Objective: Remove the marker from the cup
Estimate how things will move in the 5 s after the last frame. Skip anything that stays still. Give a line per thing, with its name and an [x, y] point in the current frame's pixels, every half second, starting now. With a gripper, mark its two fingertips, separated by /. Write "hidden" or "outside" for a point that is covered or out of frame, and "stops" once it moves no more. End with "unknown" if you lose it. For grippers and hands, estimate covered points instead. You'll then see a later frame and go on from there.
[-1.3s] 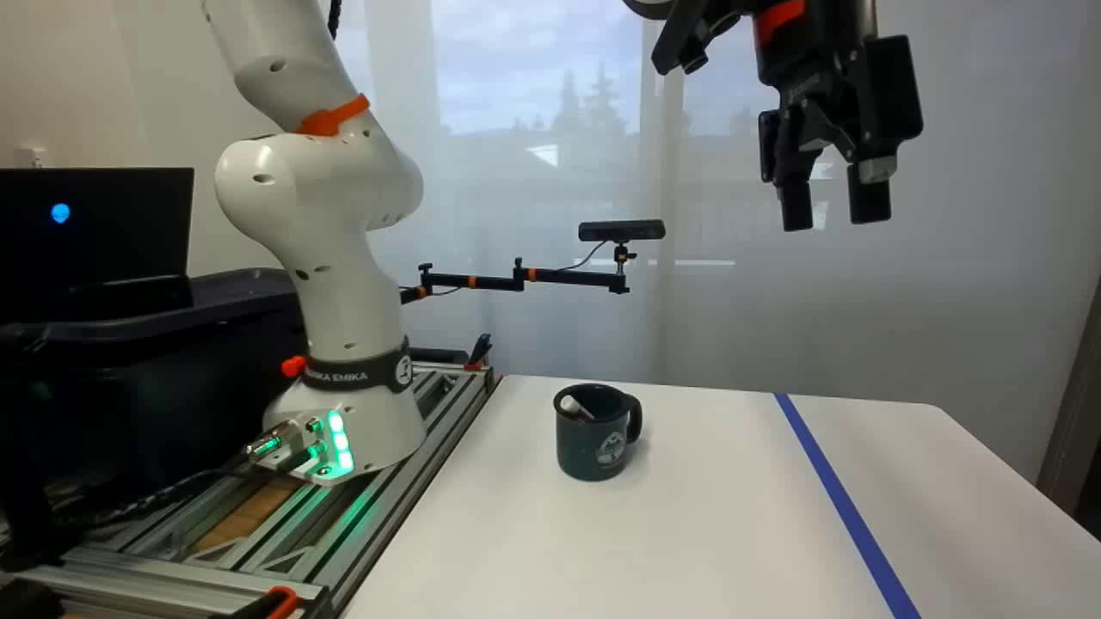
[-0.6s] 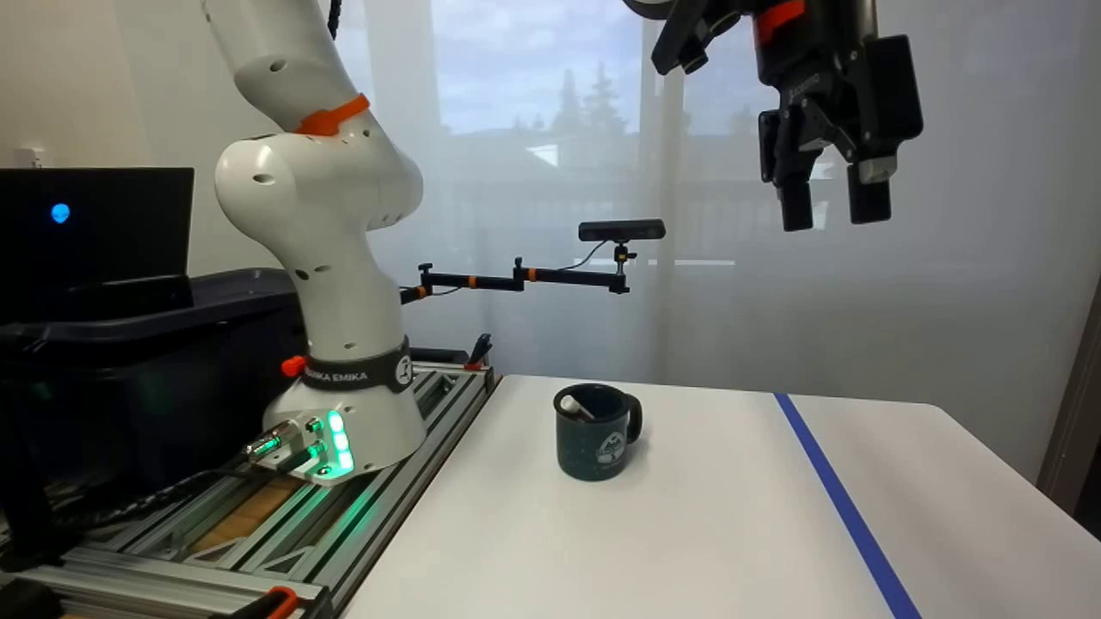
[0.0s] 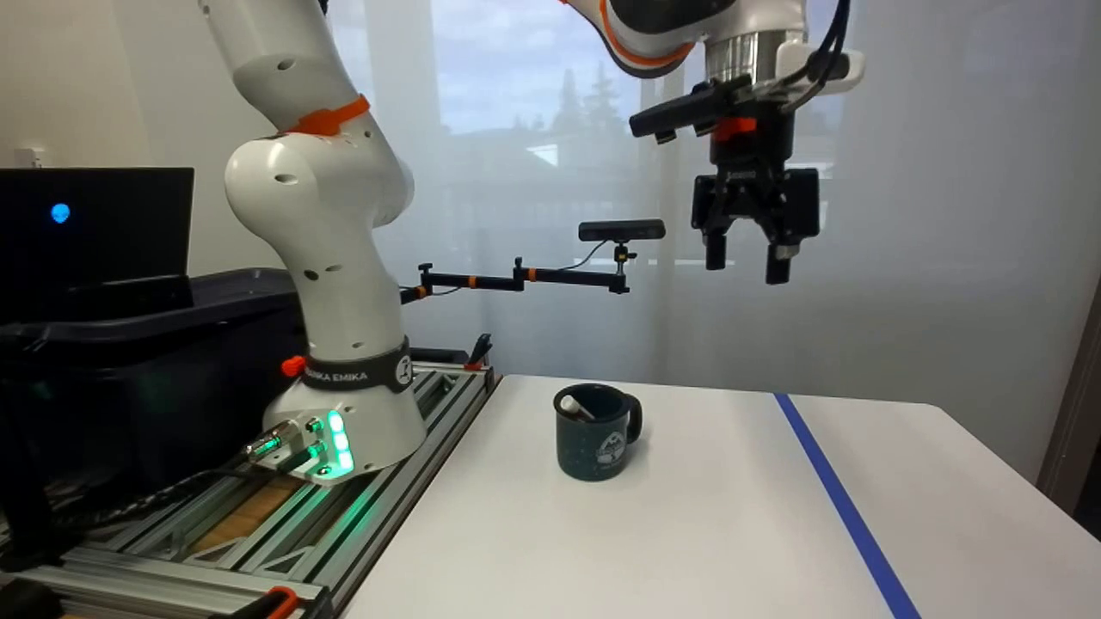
white marker with red-brown cap: [590, 423] [590, 423] [590, 423] [590, 423] [590, 423] [590, 423] [590, 423] [592, 421] [596, 414] [601, 383] [624, 367]
gripper: [778, 282]/[719, 270] [684, 306]/[641, 283] [661, 336]/[619, 311] [633, 369]/[591, 342] [610, 391]/[581, 368] [594, 400]/[574, 383] [598, 410]/[576, 392] [597, 419]/[578, 405] [588, 420]/[579, 413] [599, 375]/[590, 369] [603, 361]/[596, 355]

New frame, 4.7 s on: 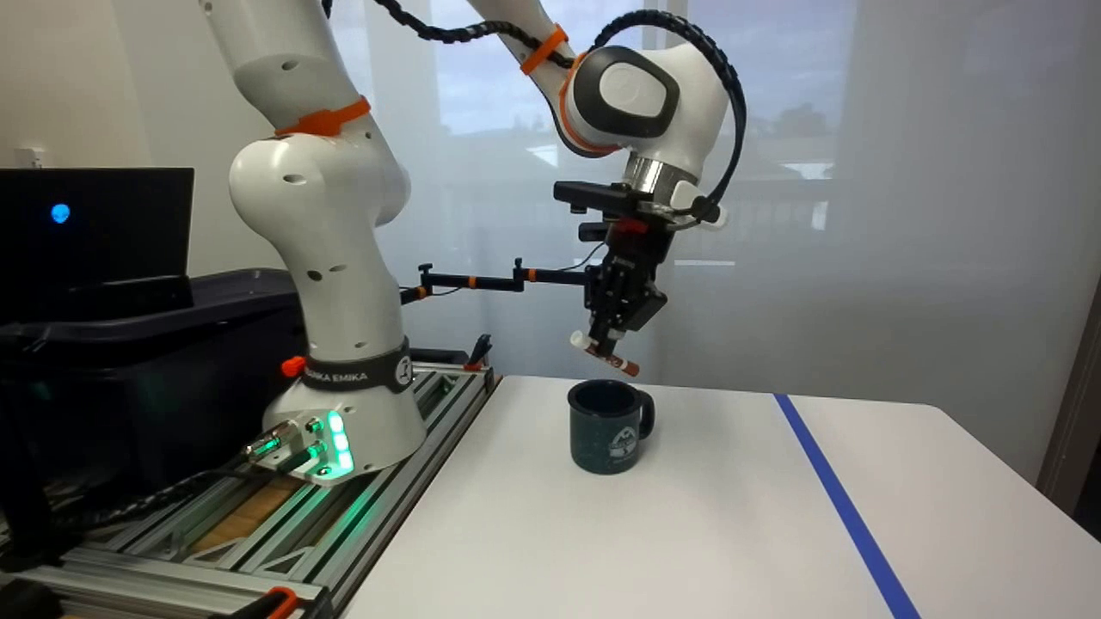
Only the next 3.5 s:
white marker with red-brown cap: [604, 354] [645, 382] [707, 456] [669, 520] [659, 532] [650, 543] stops
gripper: [603, 355]/[594, 349] [636, 382]/[630, 375] [693, 462]/[688, 454] [651, 520]/[648, 510] [637, 538]/[633, 519] [681, 493]/[663, 452] [633, 410]/[630, 368] [617, 390]/[620, 350]

